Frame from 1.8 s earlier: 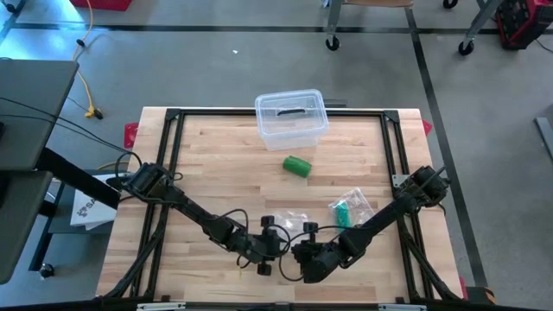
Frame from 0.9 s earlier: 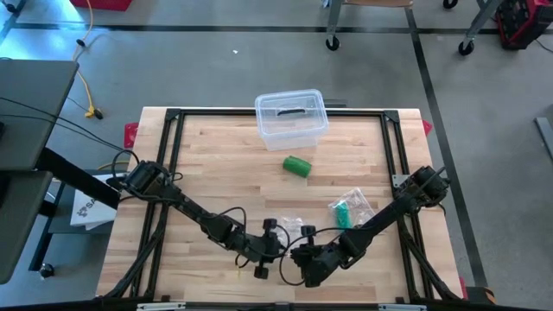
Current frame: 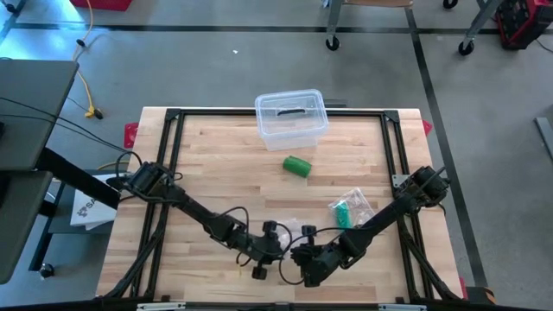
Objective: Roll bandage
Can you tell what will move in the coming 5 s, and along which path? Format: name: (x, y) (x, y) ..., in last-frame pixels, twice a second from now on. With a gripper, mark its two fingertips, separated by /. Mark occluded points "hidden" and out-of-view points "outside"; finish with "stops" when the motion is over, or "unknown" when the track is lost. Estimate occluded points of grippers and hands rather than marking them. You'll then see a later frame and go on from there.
robot's left gripper: (285, 253)/(284, 258) (286, 252)/(285, 256) (285, 243)/(285, 243) (285, 243)/(285, 243) (288, 239)/(288, 239) (289, 240)/(289, 240) (288, 241)/(288, 241) (288, 238)/(288, 238) (289, 247)/(289, 250) (293, 243)/(292, 255) (293, 247)/(292, 256)
robot's right gripper: (291, 256)/(291, 256) (291, 257)/(291, 254) (292, 266)/(291, 256) (288, 258)/(286, 249) (287, 255)/(285, 246) (292, 250)/(290, 241) (293, 248)/(292, 238) (301, 260)/(299, 252) (298, 251)/(298, 251) stops

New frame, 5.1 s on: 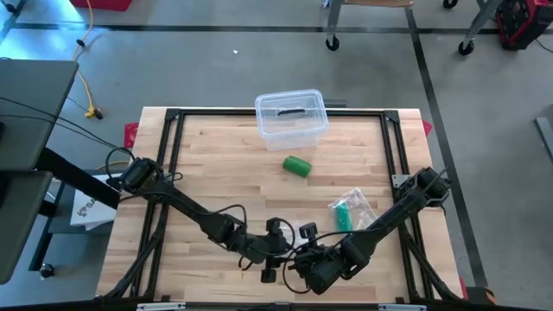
green bandage roll: (297, 167) (297, 167) (297, 167) (297, 167) (297, 167) (297, 167) (297, 167) (297, 167) (295, 168) (293, 170) (293, 178)
clear plastic zip bag: (293, 238) (293, 238) (291, 236) (288, 232) (285, 228) (281, 228) (270, 214) (255, 204) (252, 192) (251, 179) (260, 181)
robot's left gripper: (295, 249)/(294, 259) (294, 242)/(294, 253) (286, 236)/(287, 245) (283, 230)/(283, 232) (277, 232)/(277, 232) (278, 226)/(278, 226) (267, 218)/(267, 218) (248, 206)/(248, 206) (250, 190)/(250, 190) (249, 186)/(249, 186) (253, 189)/(253, 189)
robot's right gripper: (296, 252)/(296, 252) (295, 252)/(295, 252) (295, 253)/(295, 253) (294, 255)/(294, 255) (286, 252)/(286, 252) (287, 250)/(286, 246) (306, 240)/(307, 227) (319, 193)/(321, 183) (311, 176)/(315, 164) (297, 178)/(300, 166) (294, 183)/(295, 181)

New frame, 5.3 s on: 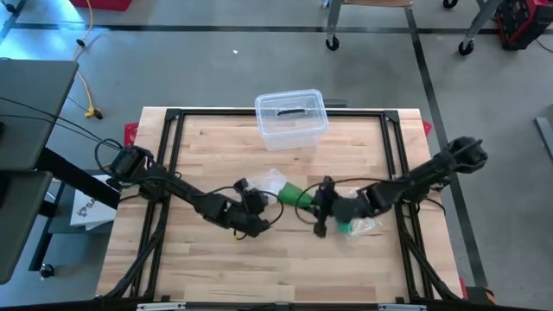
green bandage roll: (295, 196) (292, 205) (295, 208) (298, 198) (293, 197) (298, 208) (281, 200) (281, 227) (282, 232) (282, 229) (295, 225)
clear plastic zip bag: (270, 187) (286, 191) (286, 187) (283, 181) (284, 184) (296, 198) (289, 196) (287, 221) (287, 226) (286, 225) (292, 223)
robot's left gripper: (267, 196)/(267, 196) (281, 203)/(281, 203) (288, 205)/(288, 205) (291, 207)/(291, 207) (295, 209)/(295, 209) (291, 204)/(291, 204) (281, 193)/(281, 193) (280, 211)/(280, 211) (279, 216)/(279, 216) (279, 217)/(279, 217) (288, 205)/(288, 212)
robot's right gripper: (299, 205)/(300, 203) (298, 210)/(299, 208) (306, 211)/(307, 209) (301, 202)/(302, 201) (290, 207)/(294, 201) (296, 229)/(300, 218) (313, 250)/(311, 234) (322, 218)/(326, 203) (300, 233)/(300, 222) (301, 223)/(301, 223) (309, 219)/(309, 219)

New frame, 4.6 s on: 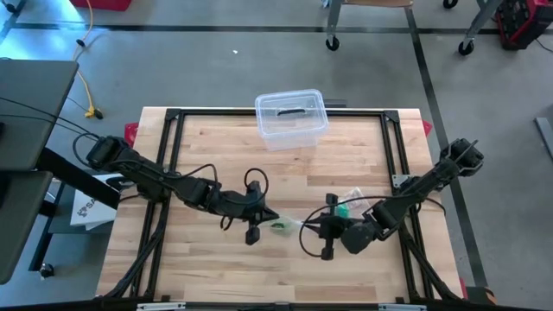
green bandage roll: (282, 228) (298, 225) (301, 225) (300, 225) (298, 226) (299, 231) (295, 231) (289, 229) stops
clear plastic zip bag: (286, 225) (293, 223) (298, 223) (299, 224) (299, 225) (299, 229) (297, 229) (295, 229) stops
robot's left gripper: (279, 216)/(279, 216) (292, 205)/(291, 215) (310, 215)/(309, 227) (319, 219)/(319, 227) (317, 221)/(317, 223) (312, 223)/(312, 228) (311, 226)/(311, 226) (301, 231)/(301, 231) (301, 232)/(301, 232) (302, 232)/(301, 234) (311, 226)/(310, 235)
robot's right gripper: (302, 224)/(302, 224) (311, 219)/(311, 219) (314, 221)/(314, 221) (314, 221)/(314, 221) (314, 224)/(314, 224) (315, 224)/(315, 224) (315, 225)/(315, 225) (313, 239)/(314, 229) (307, 239)/(308, 234) (308, 232)/(308, 232) (310, 228)/(310, 228)

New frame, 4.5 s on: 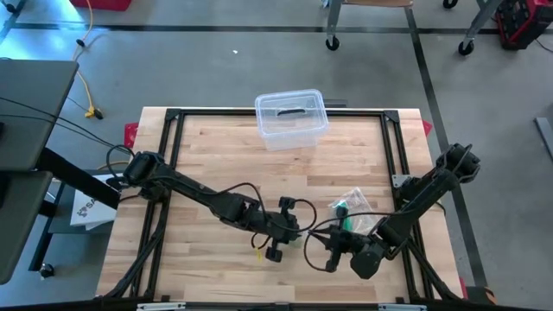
robot's left gripper: (302, 232)/(301, 234) (311, 226)/(310, 235) (310, 229)/(310, 230) (295, 226)/(295, 227) (296, 218)/(295, 228) (317, 220)/(316, 232) (315, 222)/(315, 227) (307, 224)/(307, 226) (301, 225)/(301, 227) stops

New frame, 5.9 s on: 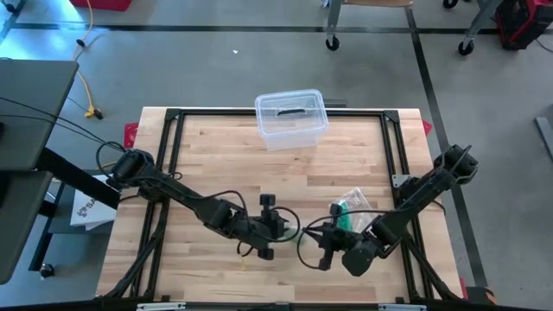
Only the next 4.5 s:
green bandage roll: (288, 233) (294, 235) (299, 234) (300, 234) (300, 235) (301, 235) (296, 233) (291, 232) (290, 231) (310, 238)
clear plastic zip bag: (289, 231) (293, 232) (296, 232) (297, 232) (298, 232) (299, 232) (295, 231) (291, 230) (290, 229) (308, 236)
robot's left gripper: (289, 220)/(289, 226) (297, 225)/(297, 231) (296, 227)/(296, 227) (293, 225)/(292, 229) (300, 225)/(299, 233) (293, 226)/(293, 229) (286, 227)/(286, 230) (286, 230)/(285, 230) (285, 225)/(285, 230) (290, 225)/(290, 225)
robot's right gripper: (303, 229)/(303, 229) (302, 230)/(302, 230) (302, 230)/(302, 230) (302, 230)/(302, 230) (302, 230)/(302, 230) (302, 230)/(302, 230) (300, 235)/(300, 234) (286, 233)/(285, 224) (289, 225)/(289, 225) (306, 232)/(306, 232)

